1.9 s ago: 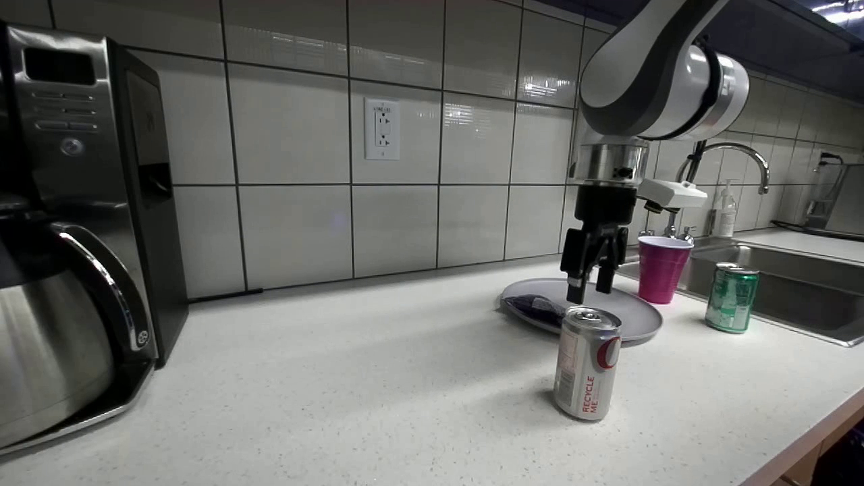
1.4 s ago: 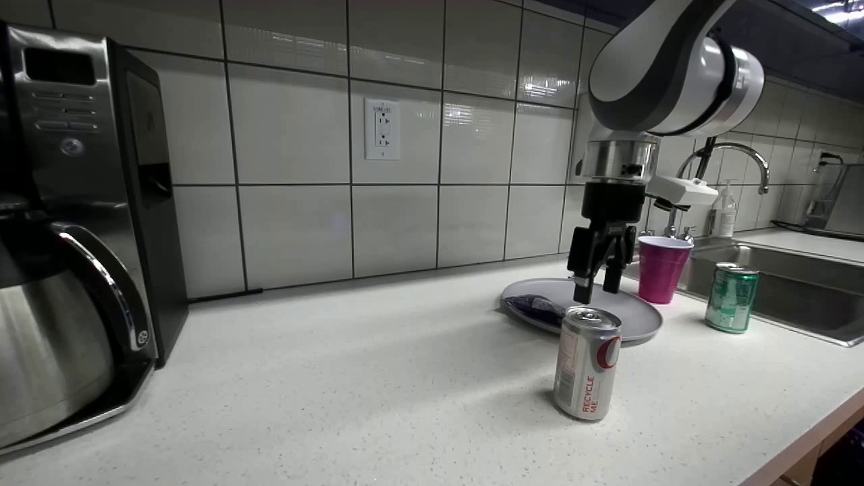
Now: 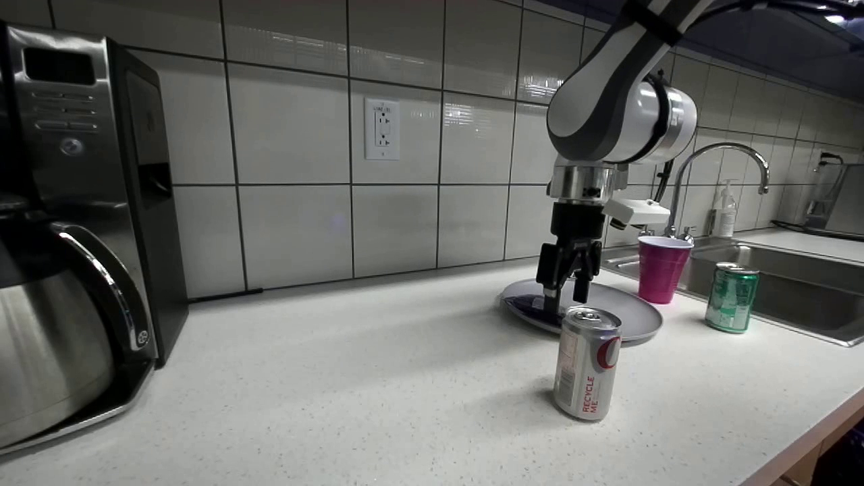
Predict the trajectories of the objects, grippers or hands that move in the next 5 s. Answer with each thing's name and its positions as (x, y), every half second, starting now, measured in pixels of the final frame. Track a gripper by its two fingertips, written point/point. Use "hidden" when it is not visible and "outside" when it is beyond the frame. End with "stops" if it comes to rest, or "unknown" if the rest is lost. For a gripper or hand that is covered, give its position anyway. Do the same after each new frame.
gripper: (578, 302)/(554, 313) (571, 308)/(556, 315) (563, 309)/(562, 310) (563, 308)/(562, 309) (571, 305)/(556, 311) (576, 303)/(552, 313) (571, 311)/(553, 318) (563, 311)/(555, 314) (557, 304)/(554, 306) stops

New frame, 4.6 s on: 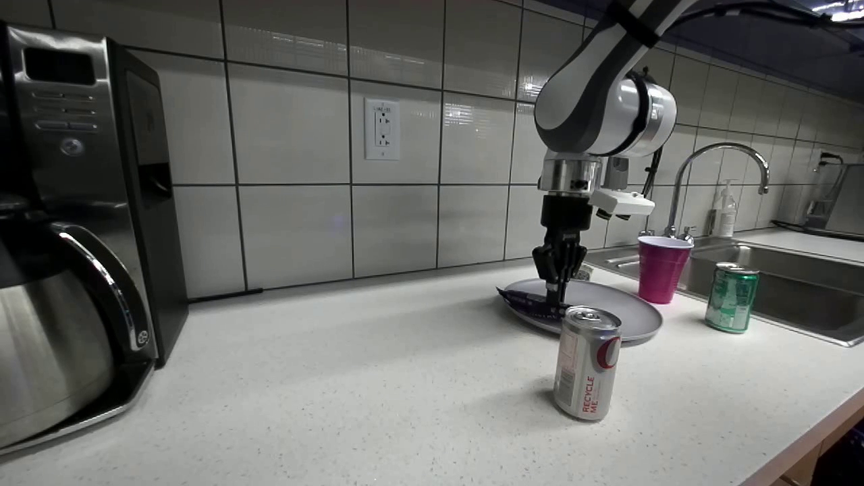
purple snack bar: (536, 304) (533, 296) (527, 289) (514, 283) (498, 281) (483, 281) (468, 283) (463, 289) stops
gripper: (556, 304)/(554, 305) (554, 298)/(552, 299) (546, 288)/(543, 289) (531, 280)/(529, 281) (514, 275)/(512, 276) (499, 278)/(497, 279) (485, 280)/(483, 281) (474, 282)/(472, 283) (475, 276)/(465, 281) (480, 262)/(463, 271) (491, 265)/(474, 273)

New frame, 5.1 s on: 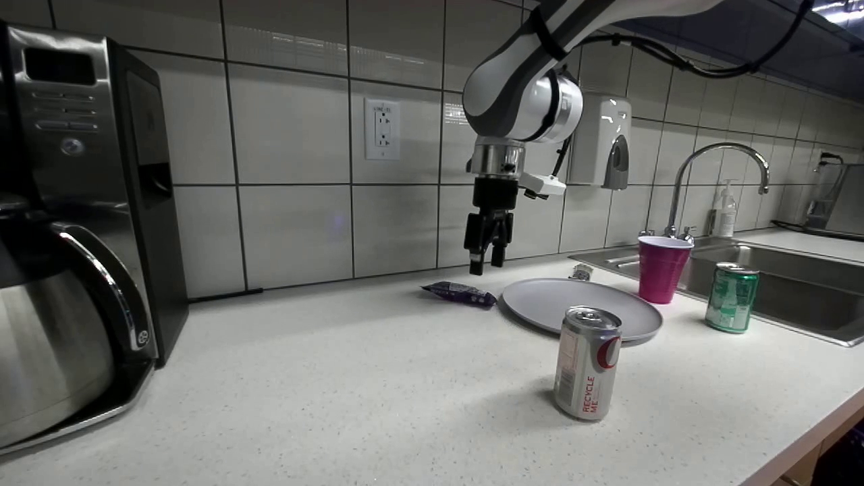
gripper: (495, 267)/(478, 276) (515, 275)/(499, 284) (533, 276)/(518, 286) (539, 280)/(526, 291) (542, 284)/(530, 297) (537, 289)/(526, 307) (525, 289)/(510, 310) (514, 296)/(491, 319) (516, 307)/(489, 334) (518, 309)/(487, 340) (536, 310)/(504, 343)

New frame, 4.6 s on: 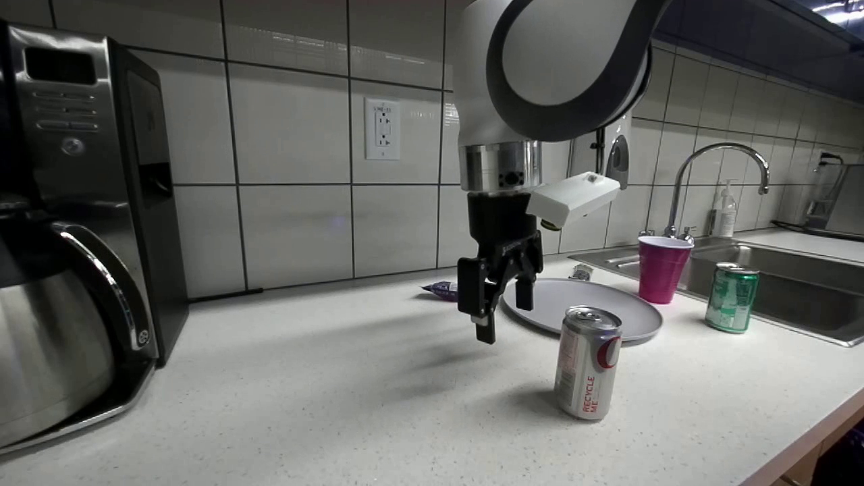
silver soda can: (587, 363) (587, 363) (587, 363) (587, 363) (587, 363) (587, 363) (589, 363) (588, 360) (584, 340) (583, 308) (585, 284)
gripper: (520, 309)/(489, 340) (541, 312)/(509, 345) (564, 320)/(534, 356) (585, 324)/(555, 363) (599, 327)/(570, 367) (600, 324)/(570, 364) (594, 334)/(572, 362) (594, 333)/(573, 359) (588, 315)/(567, 339) (591, 288)/(569, 307) (591, 260)/(570, 275)

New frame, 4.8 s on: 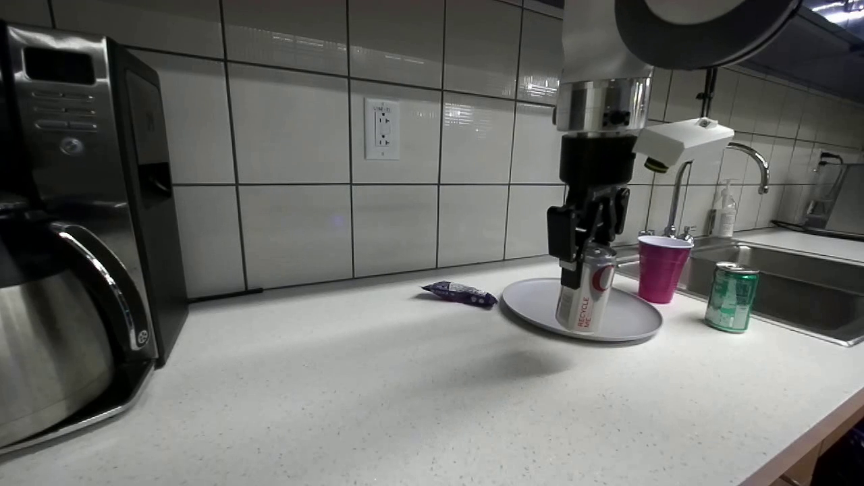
silver soda can: (586, 289) (583, 276) (580, 263) (573, 261) (564, 266) (557, 270) (553, 277) (546, 280) stops
gripper: (593, 270)/(572, 286) (592, 248)/(572, 261) (591, 243)/(573, 255) (579, 245)/(561, 256) (570, 252)/(552, 262) (564, 258)/(546, 268) (561, 262)/(543, 271) (565, 254)/(538, 266) (564, 246)/(536, 258) (573, 249)/(545, 261) (601, 257)/(570, 270)

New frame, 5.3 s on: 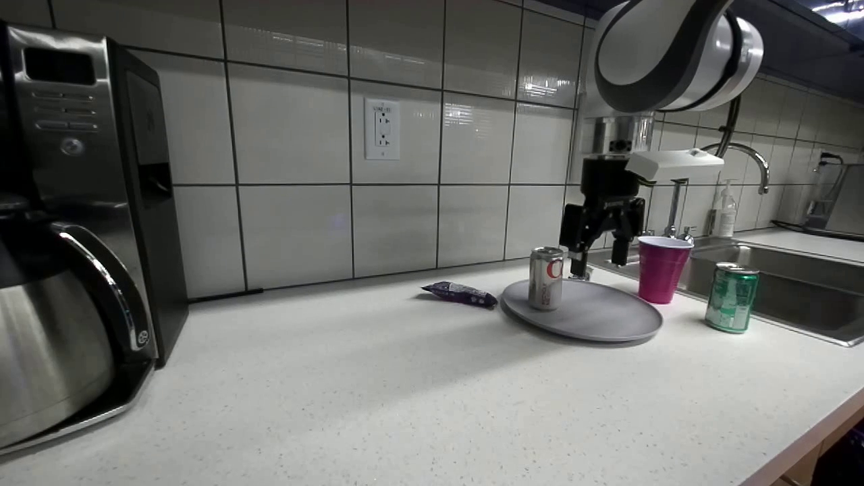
gripper: (615, 264)/(580, 275) (649, 278)/(604, 285) (681, 290)/(628, 291) (717, 299)/(656, 296) (756, 303)/(689, 296) (788, 304)/(717, 295) (792, 292)/(722, 282) (782, 284)/(714, 276) (772, 279)/(708, 272) (767, 282)/(704, 275) (761, 287)/(700, 281)

